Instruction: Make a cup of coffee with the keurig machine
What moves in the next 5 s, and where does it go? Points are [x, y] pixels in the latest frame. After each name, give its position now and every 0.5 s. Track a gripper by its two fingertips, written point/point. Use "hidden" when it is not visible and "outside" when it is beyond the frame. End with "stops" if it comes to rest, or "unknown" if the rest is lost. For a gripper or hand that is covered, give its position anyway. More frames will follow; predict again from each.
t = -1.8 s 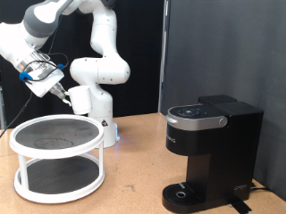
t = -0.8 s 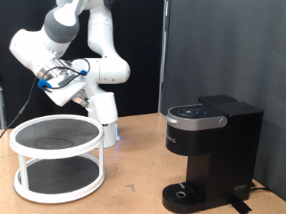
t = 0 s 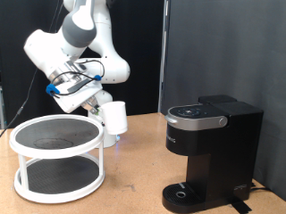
white mug: [114, 118] [124, 122] [129, 132] [129, 149] [138, 158] [153, 164] [167, 170] [172, 173] [177, 176] [177, 180] [176, 181]
gripper: [97, 112]/[97, 112] [111, 116]/[111, 116] [113, 121]/[113, 121] [113, 137]/[113, 138] [122, 147]/[121, 147] [137, 153]/[137, 153] [150, 158]/[150, 159] [158, 163]/[158, 163] [162, 165]/[162, 166] [163, 168]/[163, 168] [163, 165]/[159, 174]

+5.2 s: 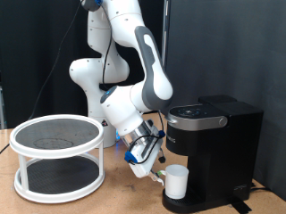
white mug: [176, 181] [176, 181] [176, 181] [176, 182] [180, 183] [185, 184] stops
gripper: [162, 164]/[158, 175] [160, 159]/[156, 174] [156, 155]/[152, 169] [160, 154]/[156, 168] [168, 153]/[165, 167] [171, 152]/[169, 166] [158, 148]/[156, 162] [158, 137]/[159, 150] [163, 121]/[163, 131] [170, 113]/[169, 121] [176, 91]/[174, 99]

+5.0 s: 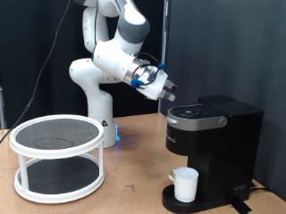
gripper: [176, 91]/[174, 99] [178, 70]/[176, 76] [177, 58]/[176, 63] [180, 51]/[184, 46] [181, 51]/[191, 43] [176, 53]/[190, 45] [173, 62]/[193, 58] [179, 73]/[198, 72] [179, 76]/[196, 77] [175, 75]/[191, 78] [174, 73]/[188, 75]

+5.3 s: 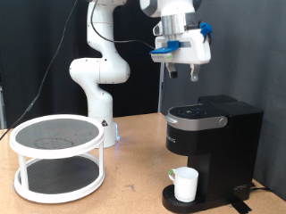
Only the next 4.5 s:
gripper: [176, 78]/[191, 80] [181, 88]/[198, 91] [187, 96]/[195, 98] [188, 105]/[188, 105] [188, 111]/[188, 111] [187, 112]/[187, 112] [187, 112]/[187, 112] [186, 110]/[186, 110] [189, 111]/[189, 111] [192, 103]/[192, 103]

